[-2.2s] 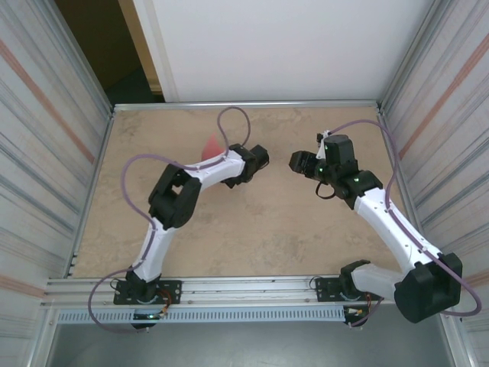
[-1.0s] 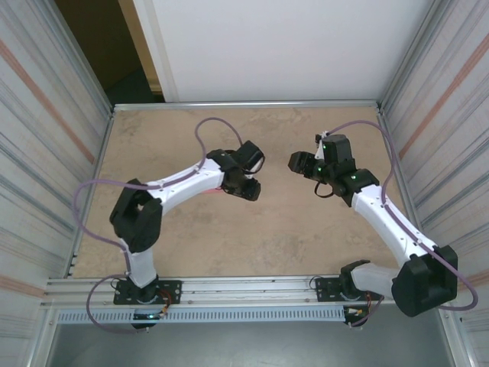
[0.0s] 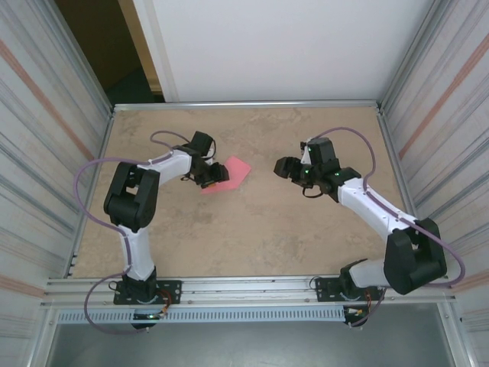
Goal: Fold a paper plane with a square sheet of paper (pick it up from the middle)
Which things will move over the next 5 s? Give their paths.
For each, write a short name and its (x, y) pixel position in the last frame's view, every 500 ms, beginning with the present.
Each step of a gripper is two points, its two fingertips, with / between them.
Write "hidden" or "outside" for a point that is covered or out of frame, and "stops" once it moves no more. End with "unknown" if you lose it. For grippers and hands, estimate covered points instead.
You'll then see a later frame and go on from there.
pink folded paper: (229, 176) (243, 184) (256, 192) (254, 192) (254, 193) (253, 191) (253, 190) (253, 190) (255, 188) (257, 187) (261, 184)
robot's left gripper: (216, 184)/(227, 180) (244, 199)/(249, 196) (245, 200)/(248, 198) (245, 194)/(248, 193) (243, 196)/(245, 195) (242, 198)/(244, 197) (243, 198)/(244, 197) (242, 198)/(244, 197) (242, 198)/(244, 197) (240, 197)/(244, 195) (246, 190)/(256, 193)
robot's right gripper: (276, 168)/(289, 174) (261, 191)/(268, 194) (258, 198)/(259, 199) (258, 199)/(259, 200) (256, 198)/(259, 198) (264, 194)/(272, 201) (260, 195)/(266, 200) (259, 194)/(265, 199) (258, 191)/(261, 195) (260, 193)/(260, 193) (269, 184)/(269, 184)

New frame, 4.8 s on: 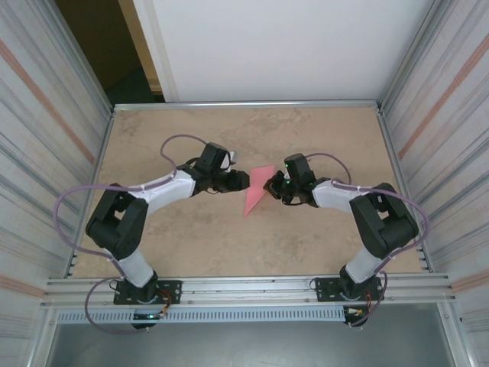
pink folded paper: (258, 186) (263, 184) (266, 183) (266, 186) (269, 189) (271, 191) (271, 192) stops
robot's left gripper: (240, 186)/(249, 184) (254, 189)/(263, 196) (259, 196)/(266, 203) (260, 194)/(264, 199) (262, 197)/(263, 199) (262, 200)/(263, 200) (265, 199)/(265, 199) (268, 200)/(268, 200) (267, 202)/(267, 202) stops
robot's right gripper: (265, 187)/(265, 188) (271, 185)/(271, 185) (271, 185)/(271, 185) (270, 186)/(272, 188) (270, 182)/(276, 193) (280, 175)/(287, 189) (280, 181)/(291, 192) (276, 189)/(287, 197) (274, 188)/(284, 196) stops

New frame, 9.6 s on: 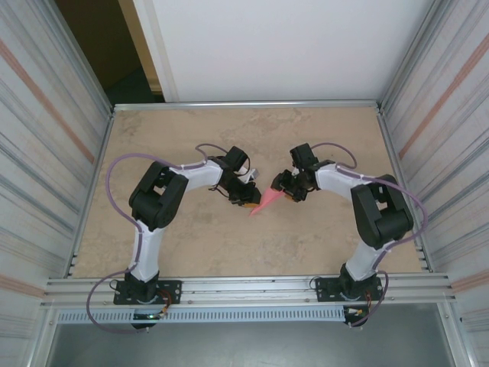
robot's left gripper: (256, 206)/(259, 206) (256, 206)/(259, 206) (256, 206)/(259, 206) (256, 207)/(259, 206) (256, 207)/(258, 206) (256, 206)/(257, 206) (244, 201)/(251, 200) (262, 198)/(265, 197) (260, 204)/(262, 203) (257, 204)/(259, 204) (257, 204)/(258, 204)
robot's right gripper: (274, 188)/(285, 195) (266, 187)/(267, 188) (266, 195)/(267, 196) stops

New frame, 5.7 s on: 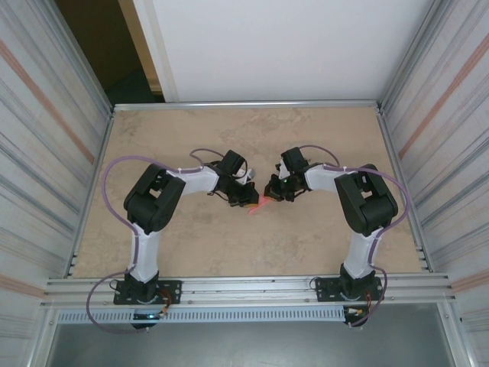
robot's left gripper: (257, 204)/(258, 204) (258, 201)/(261, 200) (260, 206)/(263, 205) (258, 204)/(260, 203) (254, 206)/(256, 206) (251, 208)/(254, 207) (248, 209)/(254, 210) stops

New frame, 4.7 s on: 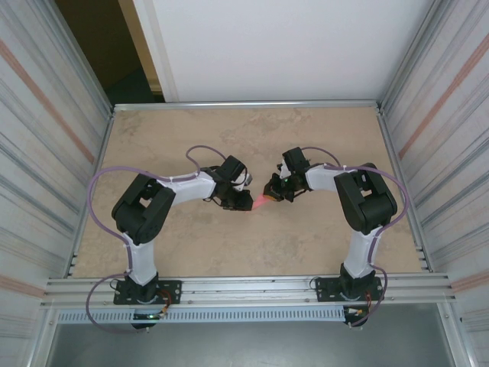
robot's left gripper: (247, 209)/(250, 209) (247, 209)/(250, 209) (247, 209)/(250, 209) (247, 209)/(249, 209) (245, 204)/(249, 204) (255, 206)/(255, 206) (254, 206)/(254, 206) (252, 208)/(252, 207) (241, 215)/(241, 215) (254, 208)/(254, 207) (254, 208)/(254, 208)
robot's right gripper: (265, 195)/(266, 196) (262, 188)/(264, 190) (255, 196)/(256, 196) (257, 199)/(258, 200) stops

